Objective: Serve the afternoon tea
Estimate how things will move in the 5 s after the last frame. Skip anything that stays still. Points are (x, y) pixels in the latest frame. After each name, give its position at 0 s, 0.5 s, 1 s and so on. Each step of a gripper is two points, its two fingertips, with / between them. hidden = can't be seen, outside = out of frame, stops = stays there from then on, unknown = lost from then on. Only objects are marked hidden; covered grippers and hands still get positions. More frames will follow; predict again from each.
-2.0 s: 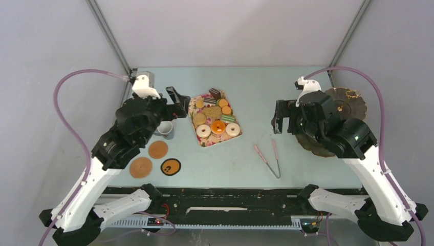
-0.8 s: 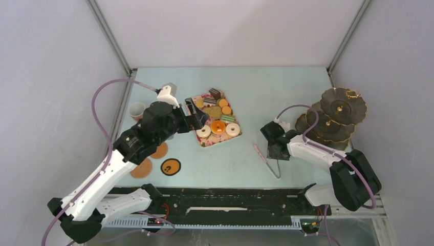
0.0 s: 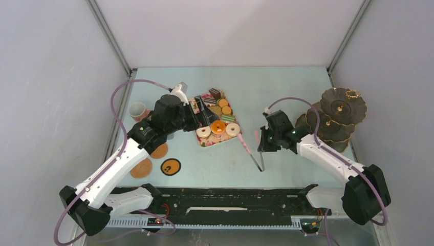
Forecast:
pink-tipped metal tongs: (253, 149) (250, 142) (252, 142) (254, 139) (253, 137) (250, 138) (248, 135) (245, 133) (245, 132) (245, 131) (243, 129)
robot's left gripper: (202, 122)/(217, 117) (220, 130)/(235, 125) (237, 130)/(249, 124) (246, 129)/(249, 127) (244, 125)/(247, 123) (238, 130)/(240, 128) (237, 129)/(238, 126) (238, 127)/(239, 124) (239, 127)/(240, 124) (239, 127)/(240, 124) (212, 122)/(224, 111)
robot's right gripper: (260, 150)/(260, 150) (255, 142)/(255, 142) (258, 142)/(258, 142) (260, 140)/(260, 140) (254, 135)/(268, 136) (249, 139)/(267, 133) (245, 137)/(264, 133) (242, 140)/(260, 136) (243, 137)/(257, 134) (244, 137)/(254, 135) (245, 136)/(253, 135)

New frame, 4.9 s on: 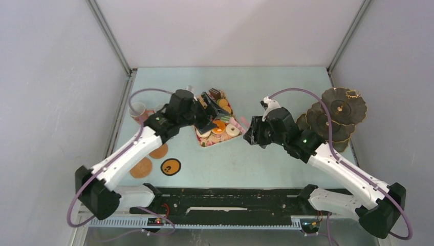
pink-tipped metal tongs: (244, 129) (234, 127) (225, 127) (224, 129) (223, 143) (216, 153) (214, 156) (214, 156) (225, 148) stops
robot's left gripper: (217, 125)/(228, 114) (184, 126)/(198, 119) (181, 124)/(198, 120) (174, 123)/(193, 121) (172, 123)/(190, 121) (170, 126)/(189, 123) (170, 134)/(188, 131) (168, 137)/(186, 133) (176, 135)/(192, 130) (204, 138)/(218, 133) (216, 136)/(227, 132)
robot's right gripper: (245, 136)/(253, 135) (235, 134)/(243, 135) (224, 131)/(234, 130) (223, 133)/(234, 129) (223, 135)/(234, 130) (223, 166)/(236, 153) (214, 171)/(223, 154) (210, 164)/(216, 152) (220, 154)/(225, 148) (225, 150)/(231, 147) (223, 146)/(228, 147)

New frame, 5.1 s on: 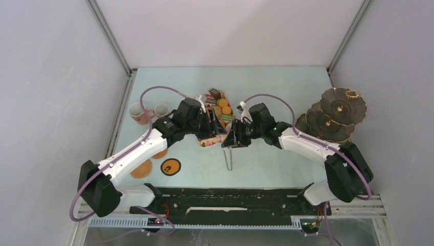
pink-tipped metal tongs: (227, 147) (226, 146) (225, 144) (226, 139) (225, 137) (223, 136) (224, 135) (224, 133) stops
robot's left gripper: (216, 136)/(226, 132) (215, 135)/(224, 131) (220, 133)/(222, 132) (220, 130)/(221, 128) (220, 131)/(221, 129) (219, 132)/(220, 130) (218, 132)/(219, 130) (207, 135)/(214, 120) (184, 131)/(198, 120) (178, 134)/(195, 127) (177, 134)/(194, 127)
robot's right gripper: (222, 146)/(227, 146) (221, 143)/(225, 144) (219, 140)/(225, 142) (218, 142)/(234, 139) (224, 139)/(237, 135) (222, 140)/(235, 137) (223, 140)/(232, 138) (224, 139)/(232, 137) (227, 136)/(236, 137) (222, 131)/(232, 128) (222, 135)/(230, 129)

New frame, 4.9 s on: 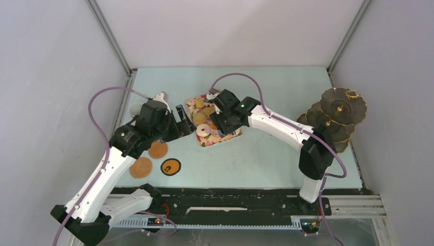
pink-tipped metal tongs: (223, 130) (225, 133) (225, 133) (226, 135) (227, 146) (224, 154) (224, 154) (225, 147) (226, 125) (229, 129) (231, 126)
robot's left gripper: (177, 134)/(195, 127) (175, 133)/(192, 127) (173, 133)/(190, 127) (173, 133)/(190, 127) (172, 133)/(190, 127) (174, 133)/(191, 127) (183, 145)/(198, 137) (189, 144)/(200, 134) (209, 136)/(220, 126) (216, 129)/(225, 117) (222, 124)/(224, 120)
robot's right gripper: (221, 135)/(230, 129) (231, 136)/(237, 128) (230, 134)/(236, 125) (229, 136)/(236, 127) (229, 136)/(235, 127) (231, 154)/(241, 141) (231, 156)/(236, 150) (237, 152)/(237, 152) (236, 134)/(236, 134) (237, 137)/(237, 137) (237, 133)/(238, 133)

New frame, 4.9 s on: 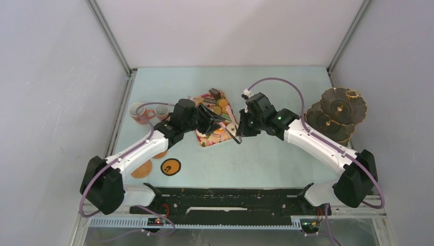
pink-tipped metal tongs: (231, 126) (230, 126) (227, 128) (225, 128) (225, 126) (228, 127) (233, 129) (236, 130) (239, 130) (240, 135) (240, 143)
robot's left gripper: (221, 126)/(225, 119) (224, 121)/(224, 119) (221, 126)/(222, 124) (221, 126)/(221, 124) (217, 132)/(220, 119) (195, 126)/(204, 113) (189, 129)/(201, 118) (191, 130)/(203, 120) stops
robot's right gripper: (237, 134)/(237, 134) (228, 131)/(245, 127) (224, 131)/(238, 127) (224, 134)/(234, 131) (224, 134)/(231, 132) (230, 136)/(237, 136) (235, 135)/(243, 132) (243, 137)/(249, 132) (245, 135)/(251, 129) (244, 136)/(250, 130) (244, 131)/(248, 128)

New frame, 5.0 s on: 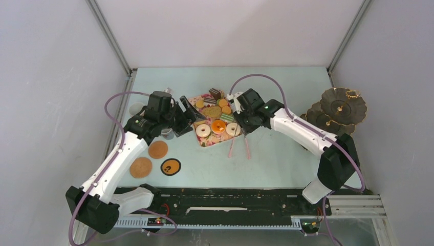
robot's left gripper: (193, 128)/(204, 118) (199, 135)/(210, 125) (205, 140)/(217, 133) (222, 136)/(237, 138) (227, 135)/(241, 141) (227, 137)/(228, 138) (226, 146)/(226, 146) (227, 162)/(227, 162) (238, 152)/(238, 152) (240, 159)/(240, 159) (240, 160)/(240, 160)
robot's right gripper: (244, 131)/(248, 128) (243, 138)/(251, 137) (244, 145)/(246, 145) (248, 143)/(249, 143) (248, 144)/(248, 144) (248, 145)/(248, 145) (245, 149)/(251, 149) (256, 147)/(268, 136) (256, 159)/(261, 139) (252, 149)/(258, 130) (247, 153)/(251, 137)

